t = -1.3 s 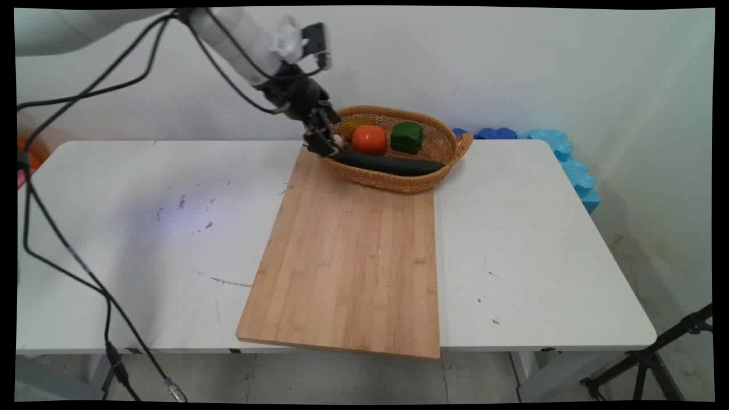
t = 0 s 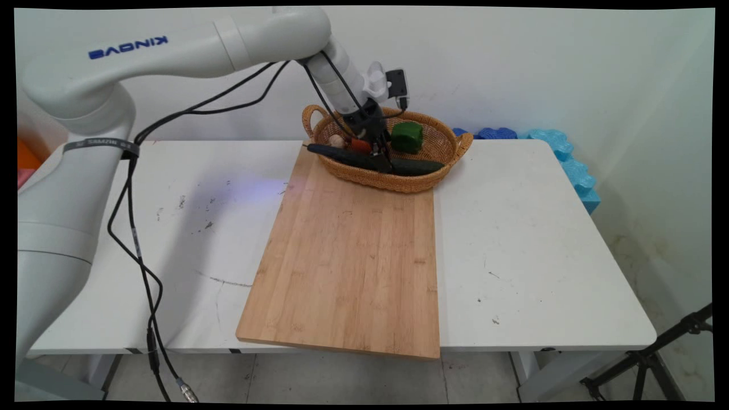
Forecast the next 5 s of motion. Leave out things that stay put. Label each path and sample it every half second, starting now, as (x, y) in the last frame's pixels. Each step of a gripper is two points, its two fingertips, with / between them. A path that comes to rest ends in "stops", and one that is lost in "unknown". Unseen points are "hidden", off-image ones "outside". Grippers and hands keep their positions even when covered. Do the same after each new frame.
dark green cucumber: (377, 163) (377, 164) (379, 161) (380, 156) (375, 144) (365, 138) (352, 145) (337, 167) (334, 187) (332, 206) (336, 215)
black robot gripper: (383, 172)/(387, 150) (387, 176)/(390, 156) (390, 173)/(392, 157) (391, 167)/(393, 155) (386, 153)/(389, 142) (378, 145)/(382, 135) (369, 154)/(374, 142) (353, 177)/(358, 165) (348, 198)/(352, 185) (343, 218)/(347, 205) (346, 228)/(350, 213)

